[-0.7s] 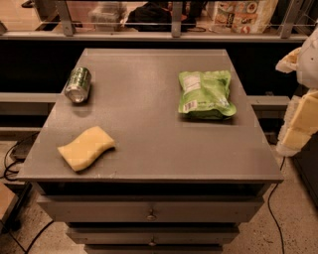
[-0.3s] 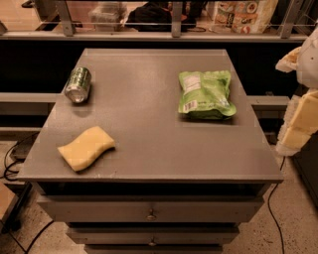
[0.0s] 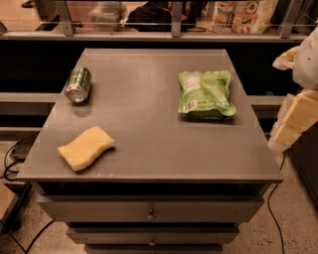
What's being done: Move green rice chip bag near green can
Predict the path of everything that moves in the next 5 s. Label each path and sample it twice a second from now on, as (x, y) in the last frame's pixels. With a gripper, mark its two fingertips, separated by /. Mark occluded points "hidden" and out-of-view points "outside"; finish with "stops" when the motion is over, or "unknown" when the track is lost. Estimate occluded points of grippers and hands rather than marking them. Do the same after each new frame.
green rice chip bag: (206, 95) (206, 95) (206, 95) (206, 95) (206, 95) (206, 95) (203, 94) (195, 88) (175, 85) (151, 86) (132, 89)
robot gripper: (276, 147)/(274, 64) (257, 138)/(266, 64) (242, 133)/(257, 67) (229, 131)/(247, 70) (216, 129)/(237, 74) (204, 127)/(226, 79) (196, 122)/(216, 84) (191, 110)/(205, 83) (175, 104)/(183, 82) (156, 103)/(158, 82) (139, 107)/(138, 87)

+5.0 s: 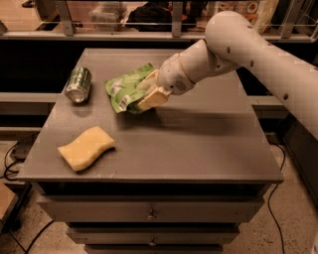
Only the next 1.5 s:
green rice chip bag: (132, 89) (129, 89) (127, 90) (125, 90)
robot gripper: (139, 107)/(138, 87) (135, 108)/(135, 88) (131, 110)/(132, 89) (128, 111)/(130, 90)

